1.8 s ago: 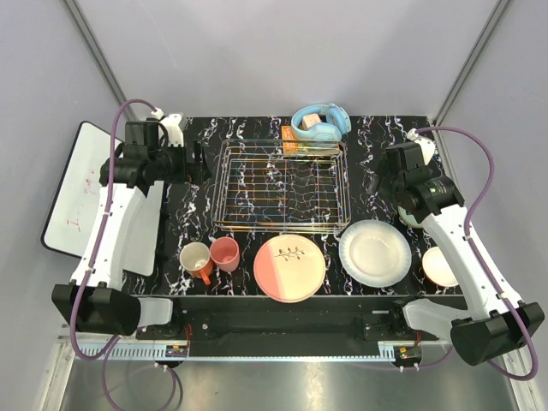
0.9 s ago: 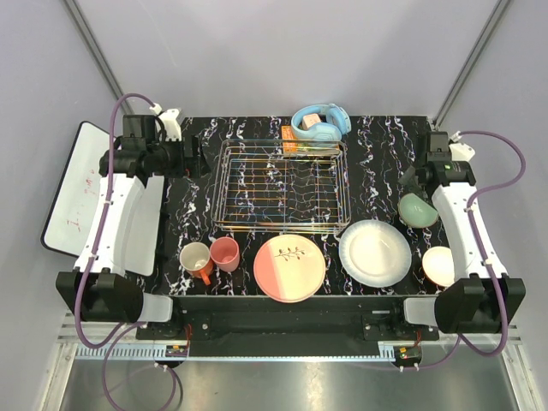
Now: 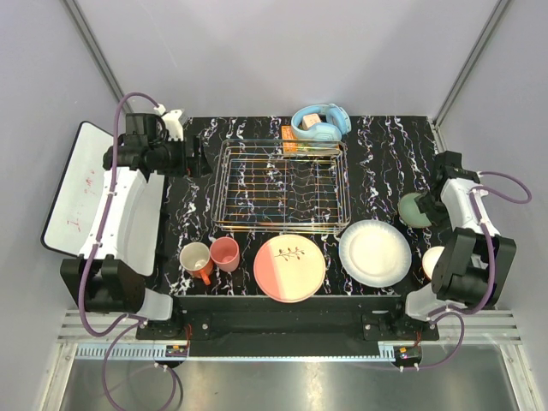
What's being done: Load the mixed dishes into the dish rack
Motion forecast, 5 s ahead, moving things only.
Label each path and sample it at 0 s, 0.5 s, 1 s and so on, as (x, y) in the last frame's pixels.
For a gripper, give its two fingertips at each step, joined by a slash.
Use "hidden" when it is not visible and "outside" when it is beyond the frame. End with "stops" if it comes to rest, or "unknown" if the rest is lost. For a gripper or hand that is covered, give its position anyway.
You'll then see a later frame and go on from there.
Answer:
green bowl: (418, 210) (418, 210) (418, 206) (392, 172) hidden hidden (329, 179) stops
robot's right gripper: (423, 214)/(437, 232) (421, 220)/(433, 238) (425, 222)/(427, 226) (416, 207)/(416, 207) (370, 145)/(370, 145) (356, 154)/(356, 154) (346, 164)/(346, 164) (334, 169)/(347, 163) (387, 178)/(412, 189) (404, 236)/(423, 257) (426, 242)/(439, 265)

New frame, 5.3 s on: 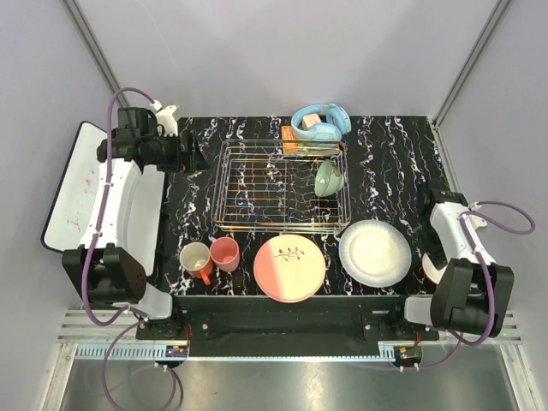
orange and white bowl: (444, 266) (442, 265) (433, 255) (416, 219) (402, 198) (398, 193) (398, 193) (398, 193) (398, 197) (400, 189) (364, 171)
robot's left gripper: (186, 167)/(208, 167) (186, 168)/(209, 168) (187, 170)/(209, 169) (187, 170)/(209, 169) (187, 171)/(210, 171) (188, 174)/(210, 173) (189, 176)/(211, 175) (190, 180)/(212, 179) (190, 179)/(211, 178) (190, 179)/(211, 179) (194, 184)/(214, 182)
robot's right gripper: (427, 247)/(441, 268) (422, 248)/(434, 265) (427, 245)/(428, 246) (405, 207)/(406, 207) (380, 180)/(389, 187) (383, 157)/(402, 170) (410, 196)/(427, 214) (402, 197)/(418, 214) (406, 214)/(407, 216) (417, 202)/(417, 202) (376, 176)/(376, 176)

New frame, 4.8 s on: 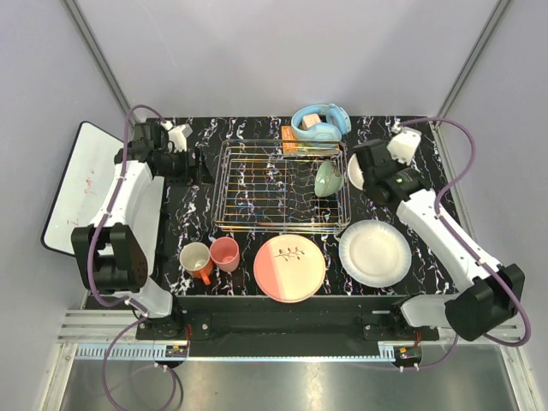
orange and white bowl: (364, 171) hidden (329, 209) stops
robot's right gripper: (391, 177)/(391, 177) (369, 188)/(369, 188) (353, 197)/(353, 197) (343, 207)/(350, 206) (335, 200)/(357, 198) (361, 208)/(384, 210) (352, 211)/(374, 213) (338, 210)/(360, 211) (351, 213)/(376, 218) (403, 239)/(423, 258) (381, 255)/(401, 274)

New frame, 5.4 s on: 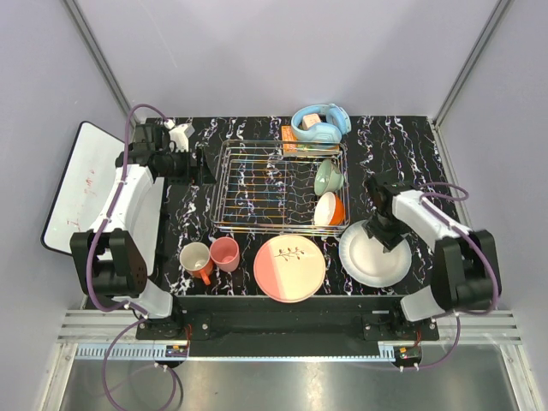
white plate: (375, 253) (376, 252) (380, 240) (385, 207) (384, 195) (384, 193) (384, 193) (384, 193) (384, 192) (383, 187) (393, 196)
robot's right gripper: (372, 238)/(386, 251) (374, 241)/(389, 254) (384, 228)/(398, 243) (382, 193)/(396, 206) (378, 162)/(398, 177) (405, 202)/(424, 224) (394, 211)/(410, 233) (394, 204)/(405, 226) (394, 198)/(401, 214) (395, 204)/(397, 207) (406, 209)/(408, 212)

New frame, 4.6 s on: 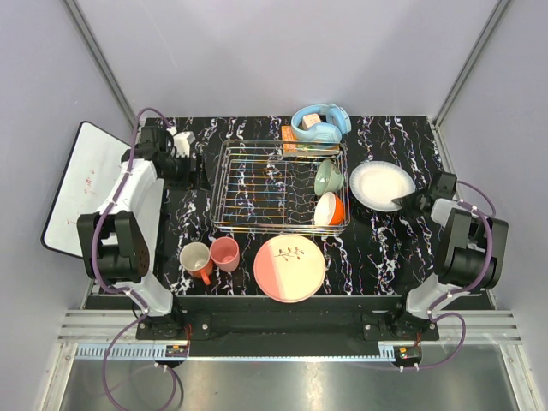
white plate: (383, 186) (395, 198) (409, 155) (398, 122) (335, 133) (330, 130) (316, 142) (313, 149) stops
robot's left gripper: (189, 189)/(210, 188) (188, 181)/(209, 181) (203, 181)/(224, 183) (216, 181)/(225, 183) (219, 182)/(224, 184) stops
robot's right gripper: (395, 204)/(397, 208) (410, 207)/(411, 210) (437, 167)/(437, 167) (424, 126)/(424, 126) (354, 120)/(354, 120) (339, 115)/(339, 115) (321, 124)/(321, 124) (313, 135)/(313, 135) (310, 140)/(310, 140) (307, 148)/(310, 132) (307, 146)/(318, 119)

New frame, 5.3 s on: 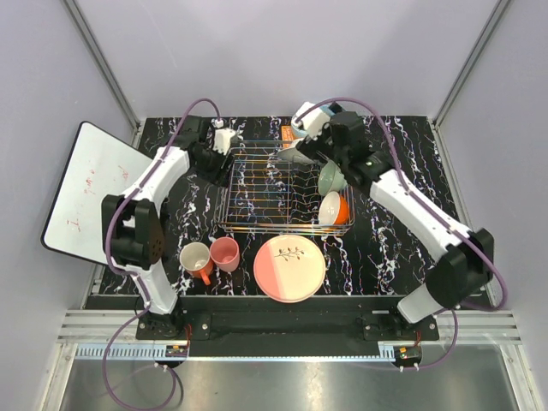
pink and cream plate: (289, 268) (289, 268) (289, 268) (289, 268) (290, 268) (292, 271) (293, 278) (290, 281) (289, 289) (285, 297) (284, 288)
wire dish rack: (286, 187) (286, 187) (286, 187) (286, 185) (286, 177) stops
robot's left gripper: (214, 179)/(228, 186) (206, 167)/(223, 177) (242, 235)/(250, 252) (255, 246)/(264, 259) (261, 246)/(270, 259) (263, 253)/(270, 265) (266, 260)/(268, 263) (261, 260)/(267, 271) (264, 263)/(266, 266) (268, 268)/(268, 268) (274, 251)/(274, 251)
robot's right gripper: (318, 146)/(339, 121) (338, 214)/(363, 214) (333, 248)/(354, 254) (327, 257)/(345, 262) (321, 265)/(338, 268) (313, 275)/(330, 276) (316, 281)/(329, 282) (325, 281)/(325, 281) (309, 290)/(309, 290) (304, 290)/(320, 285) (309, 289)/(332, 285)

